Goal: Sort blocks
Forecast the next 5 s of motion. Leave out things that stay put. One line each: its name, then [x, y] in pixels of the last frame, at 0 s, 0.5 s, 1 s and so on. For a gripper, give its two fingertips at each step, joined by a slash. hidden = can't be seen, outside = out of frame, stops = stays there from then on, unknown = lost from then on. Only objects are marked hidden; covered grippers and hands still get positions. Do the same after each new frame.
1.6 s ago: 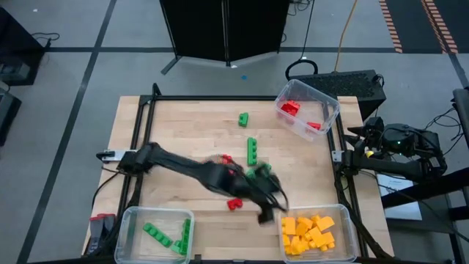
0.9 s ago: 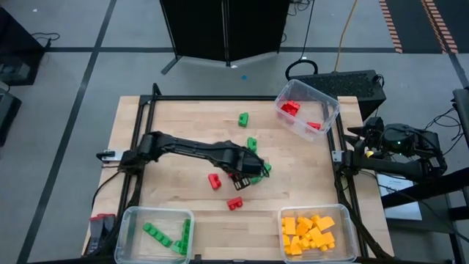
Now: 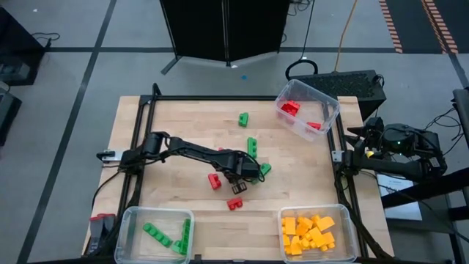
red block: hidden hidden hidden [292, 85] [288, 78] [289, 88] [289, 92] [294, 110] [301, 117] stops
robot's left gripper: [233, 172]/[234, 173] [248, 167]/[249, 169] [285, 124]/[286, 125] [290, 86]/[291, 87] [287, 81]/[288, 82] [286, 91]/[287, 92] [286, 93]/[287, 94] [284, 89]/[288, 93] [254, 108]/[256, 114] [208, 131]/[213, 136] [212, 142]/[218, 145]
robot's right gripper: [342, 136]/[347, 130] [342, 136]/[347, 130] [342, 136]/[347, 130] [342, 135]/[348, 128] [343, 133]/[348, 127] [335, 137]/[340, 131] [335, 137]/[340, 130] [335, 137]/[340, 130] [334, 139]/[339, 132] [333, 137]/[338, 130] [332, 135]/[337, 130]

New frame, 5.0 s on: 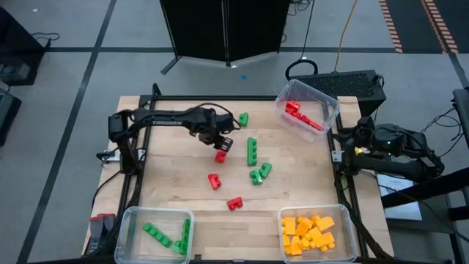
red block: [221, 155] [221, 156] [221, 157] hidden hidden [255, 125] [276, 90] [285, 89] [282, 91] [283, 97] [284, 95]
robot's left gripper: [212, 142]/[218, 145] [217, 149]/[226, 152] [214, 160]/[225, 165] [221, 159]/[221, 159] [229, 153]/[229, 153] [252, 131]/[252, 131] [278, 94]/[278, 94] [288, 99]/[288, 99] [284, 98]/[284, 98] [284, 103]/[284, 103] [286, 103]/[287, 103]

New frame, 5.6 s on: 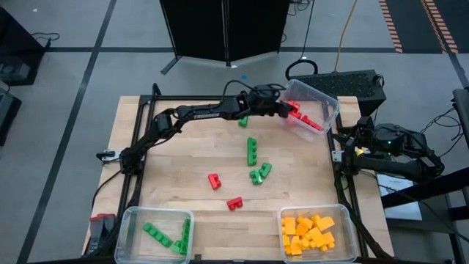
red block: [214, 181] [214, 181] [214, 181] [214, 181] [214, 181] hidden hidden hidden hidden [223, 180] [223, 179]
robot's left gripper: [287, 106]/[291, 107] [287, 144]/[288, 148] [233, 163]/[231, 168] [220, 167]/[217, 173] [212, 174]/[209, 179] [219, 174]/[216, 179] [230, 177]/[226, 182] [227, 180]/[226, 185] [225, 178]/[224, 183] [220, 180]/[220, 187] [220, 173]/[219, 187]

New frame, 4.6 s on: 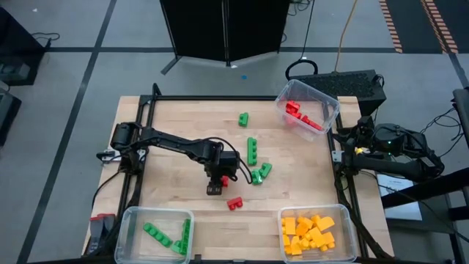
red block: [223, 180] [224, 179] [224, 179] [231, 170] [255, 131] [271, 92] [281, 87] [288, 83] [289, 87] [289, 90] [288, 94]
robot's left gripper: [220, 178]/[219, 187] [219, 174]/[218, 188] [220, 175]/[220, 184] [224, 172]/[225, 176] [255, 128]/[257, 132] [269, 90]/[272, 92] [293, 89]/[296, 91] [283, 82]/[287, 84] [287, 91]/[290, 92] stops

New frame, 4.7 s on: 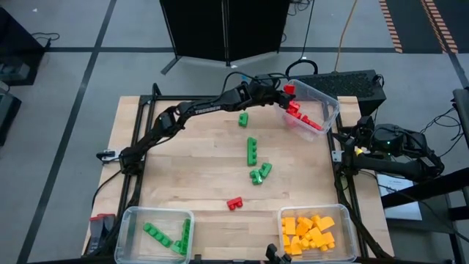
red block: [289, 89] [288, 98] [287, 106] stops
red block: [234, 203] [234, 203] [234, 203] [234, 203] [234, 203] [234, 203] hidden hidden hidden [237, 201] [241, 183]
robot's left gripper: [286, 93]/[290, 94] [287, 91]/[292, 94] [294, 116]/[294, 123] [244, 164]/[243, 171] [244, 183]/[245, 191] [242, 192]/[245, 200] [236, 190]/[239, 198] [233, 196]/[236, 203] [236, 202]/[238, 208] [237, 204]/[237, 205] [253, 168]/[253, 168]

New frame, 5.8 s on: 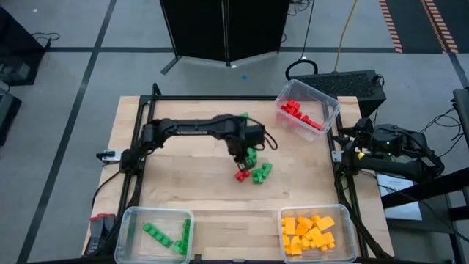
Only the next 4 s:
red block: [243, 175] [243, 175] [243, 176] hidden [252, 158] [240, 158] [229, 159] stops
robot's left gripper: [240, 155]/[241, 158] [237, 163]/[244, 174] [238, 170]/[245, 182] [240, 176]/[241, 177] [247, 162]/[247, 163] [254, 151]/[254, 151] [245, 150]/[246, 152] [234, 146]/[234, 159] [230, 151]/[227, 164]

